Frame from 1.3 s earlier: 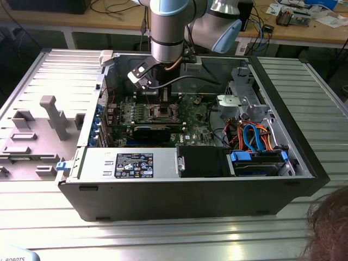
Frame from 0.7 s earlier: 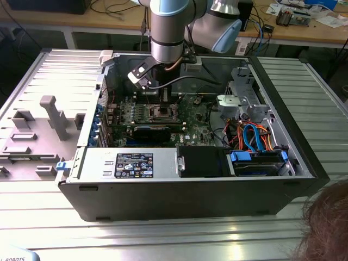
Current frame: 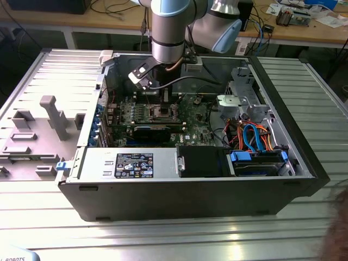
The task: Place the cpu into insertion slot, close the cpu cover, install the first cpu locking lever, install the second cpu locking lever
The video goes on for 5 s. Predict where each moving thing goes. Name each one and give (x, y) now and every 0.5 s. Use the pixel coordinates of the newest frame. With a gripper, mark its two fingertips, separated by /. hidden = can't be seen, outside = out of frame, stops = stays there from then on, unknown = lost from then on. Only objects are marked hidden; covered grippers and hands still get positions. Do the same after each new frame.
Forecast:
gripper: (163, 118)/(163, 118) (164, 118)/(164, 118) (164, 117)/(164, 117) (165, 114)/(165, 114) (165, 111)/(165, 111) (165, 109)/(165, 109) (166, 106)/(166, 106) (166, 104)/(166, 103) stops

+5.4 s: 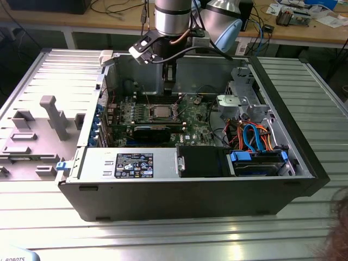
gripper: (167, 101)/(167, 101) (167, 101)/(167, 101) (168, 101)/(168, 101) (170, 101)/(170, 101) (171, 101)/(171, 101) (172, 102)/(172, 101) (173, 102)/(173, 101) (174, 102)/(174, 101) (175, 102)/(175, 101) stops

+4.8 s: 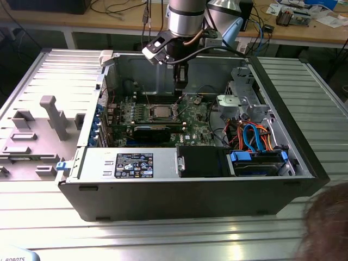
gripper: (177, 102)/(177, 102) (177, 102)/(177, 102) (179, 102)/(179, 102) (182, 102)/(182, 102) (183, 102)/(183, 102) (183, 102)/(183, 102) (184, 102)/(184, 102) (185, 102)/(185, 102) (188, 102)/(188, 102) (190, 102)/(190, 102) (192, 103)/(192, 103)

